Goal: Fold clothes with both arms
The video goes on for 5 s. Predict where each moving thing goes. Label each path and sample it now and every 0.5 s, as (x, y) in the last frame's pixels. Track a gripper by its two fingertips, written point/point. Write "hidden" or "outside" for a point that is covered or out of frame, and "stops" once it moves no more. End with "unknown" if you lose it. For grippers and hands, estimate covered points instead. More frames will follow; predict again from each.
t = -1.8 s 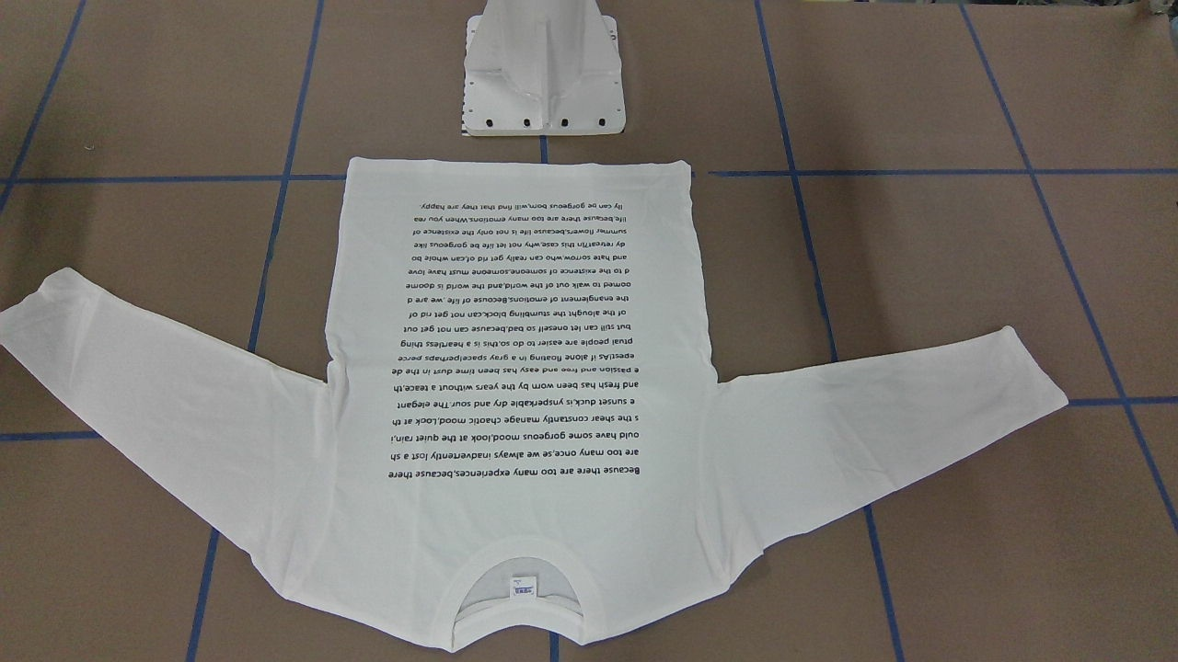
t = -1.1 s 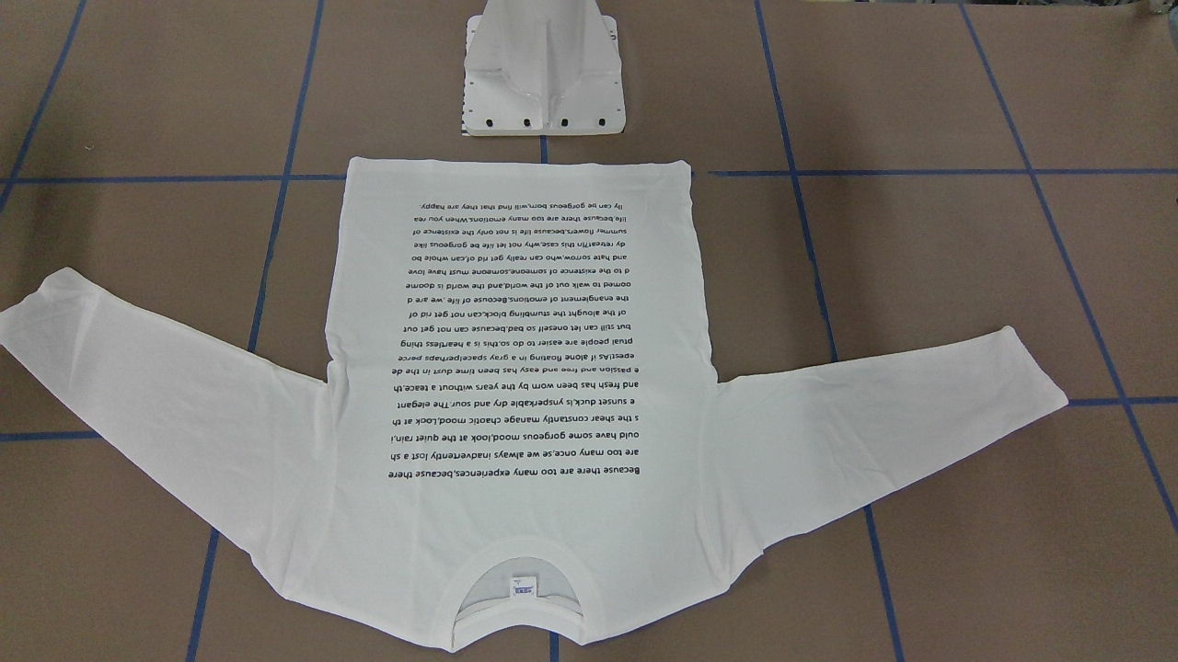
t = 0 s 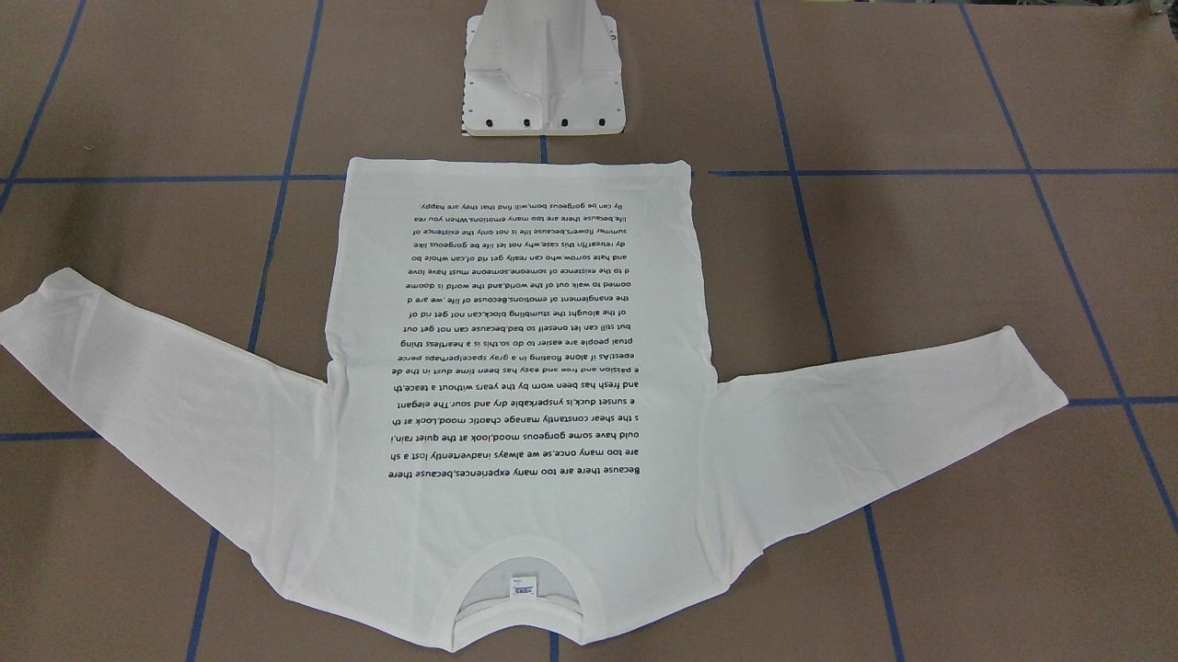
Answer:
white long-sleeved shirt with black text: (523, 405) (523, 405) (523, 405) (523, 405) (523, 405) (523, 405) (527, 406) (530, 407) (536, 408) (556, 408) (563, 408)
robot's right gripper: outside (56, 280)/outside (60, 280)/(1, 280) (74, 284)/(21, 283) (74, 285)/(26, 284) (70, 291)/(51, 291) (86, 310)/(84, 310) (90, 346)/(88, 346) (155, 390)/(152, 390) (329, 381)/(327, 381) (480, 376)/(478, 377)

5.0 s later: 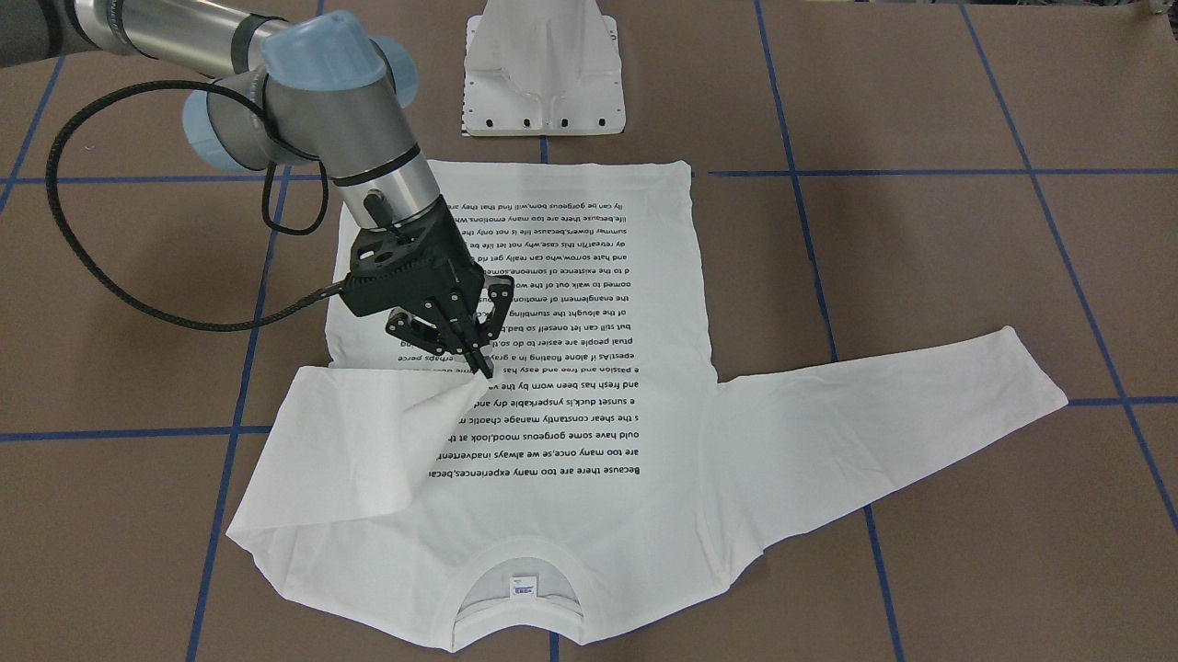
robot's right gripper: (485, 376)/(483, 377) (563, 373)/(561, 373) (612, 374)/(600, 377) (630, 374)/(566, 383) (606, 394)/(538, 406) (588, 408)/(524, 418) (588, 411)/(533, 419) (581, 412)/(575, 413) (616, 416)/(603, 417) (659, 409)/(600, 414) (665, 412)/(595, 417)

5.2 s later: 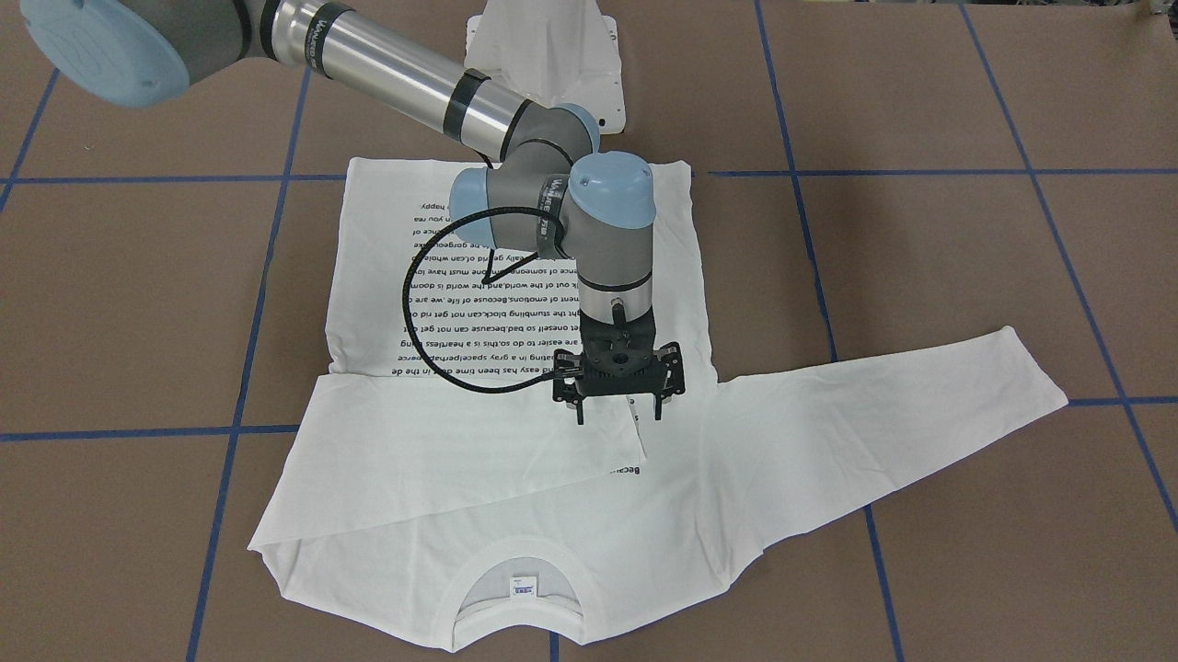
white long-sleeved shirt with black text: (567, 408) (567, 408) (567, 408) (567, 408) (567, 408) (567, 408) (567, 408) (564, 408) (560, 408) (548, 408) (536, 407)
robot's left gripper: outside outside outside/(1121, 331) (1097, 336)/(1044, 337) (1041, 334)/(993, 330) (1017, 337)/(985, 333) (1013, 338)/(988, 336) (996, 336)/(995, 336) (954, 328)/(952, 328) (852, 315)/(851, 314) (715, 304)/(715, 304)
robot's right gripper: (655, 416)/(586, 421) (573, 408)/(496, 411) (339, 391)/(248, 406) (251, 374)/(157, 392) (244, 374)/(151, 391) (246, 374)/(153, 391) (251, 373)/(159, 390) stops

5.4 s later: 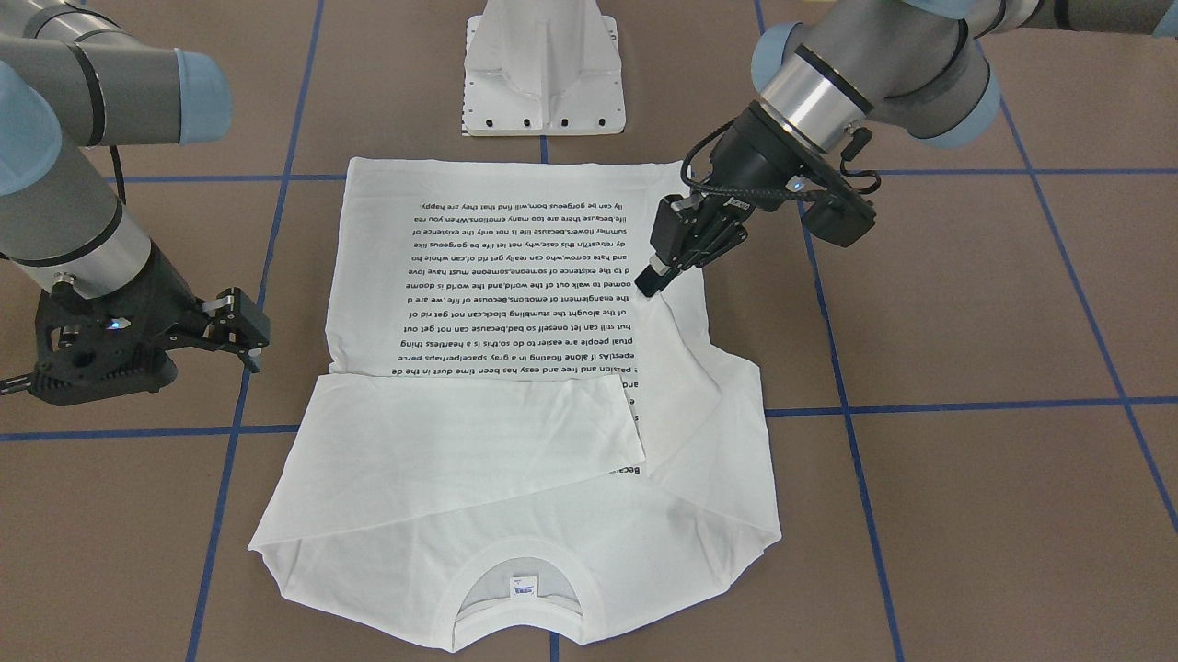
robot's left gripper: (647, 293)/(646, 293) (580, 280)/(579, 279) (518, 279)/(517, 279) (481, 296)/(479, 296) (454, 307)/(438, 305) (520, 285)/(461, 275) (670, 297)/(605, 275) (748, 306)/(683, 278) stops
robot's right gripper: (255, 367)/(163, 385) (255, 366)/(163, 384) (255, 366)/(162, 384) (258, 365)/(166, 383) (265, 363)/(175, 380) (319, 356)/(233, 370) (449, 393)/(371, 398) (544, 419)/(473, 417) (528, 391)/(461, 385) (510, 386)/(445, 381) (458, 380)/(395, 378)

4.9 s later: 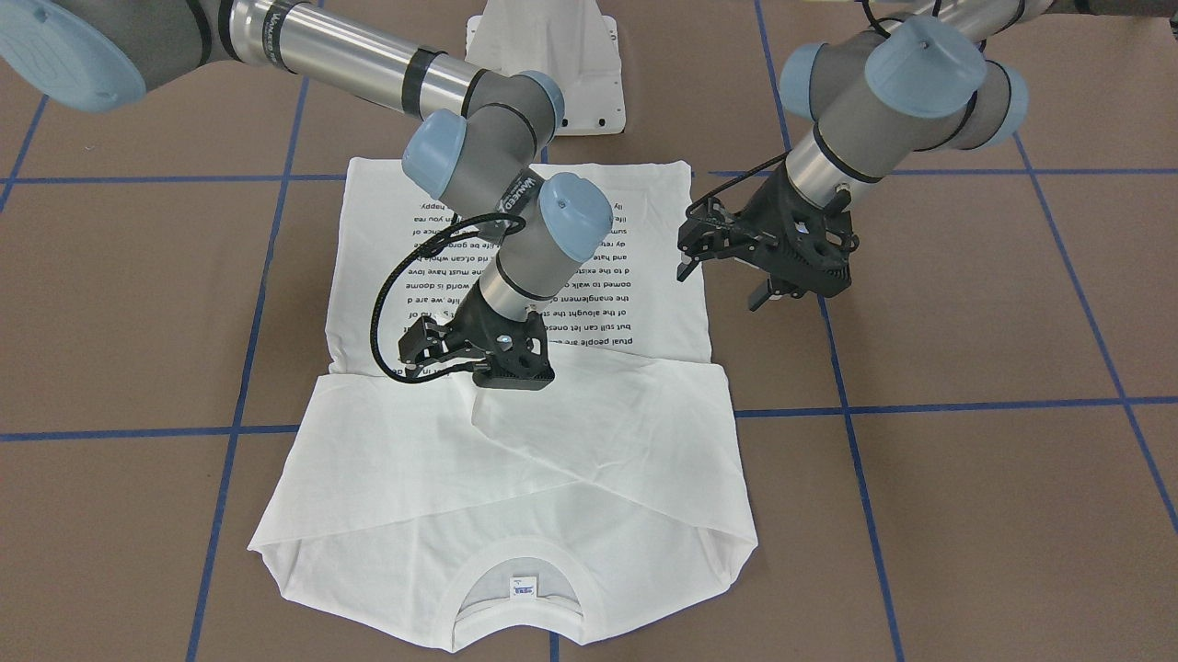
robot's left gripper: (746, 305)/(681, 277) (744, 304)/(679, 277) (744, 304)/(679, 277) (747, 306)/(682, 280) (747, 308)/(682, 282) (746, 308)/(682, 283) (744, 308)/(679, 282) (742, 301)/(677, 275) (725, 242)/(666, 224) (706, 179)/(652, 170) (702, 170)/(654, 166)
robot's right gripper: (475, 381)/(412, 378) (395, 396)/(329, 399) (451, 407)/(382, 410) (494, 384)/(429, 383) (477, 378)/(414, 376) (414, 386)/(351, 387) (374, 401)/(306, 408) (375, 357)/(301, 369) (356, 274)/(287, 280) (370, 199)/(306, 202) (379, 188)/(316, 190)

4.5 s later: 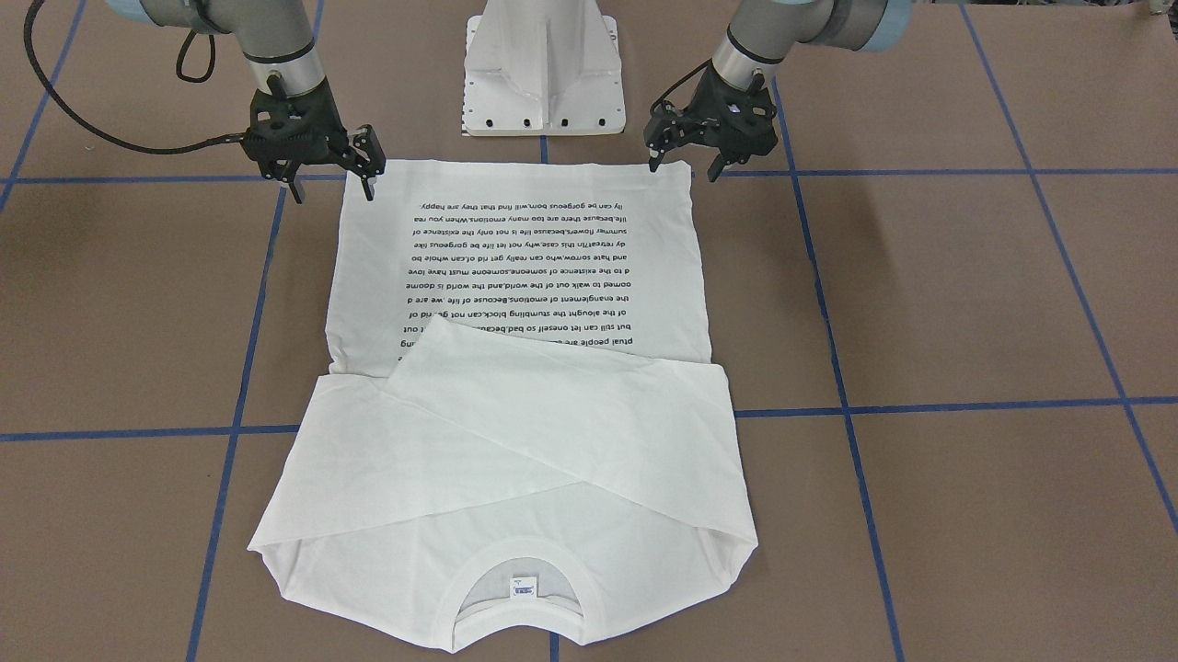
robot's left gripper: (707, 181)/(653, 171) (702, 169)/(653, 165) (696, 170)/(662, 169) (680, 171)/(673, 171) (674, 170)/(673, 169) (661, 163)/(660, 163) stops
robot's right gripper: (369, 200)/(305, 203) (379, 188)/(316, 190) (380, 187)/(317, 190) (380, 188)/(317, 191) (380, 188)/(318, 191) (368, 182)/(310, 188) (368, 178)/(320, 180) (371, 171)/(339, 172) (379, 168)/(355, 169) (374, 171)/(348, 171) (369, 174)/(348, 174)

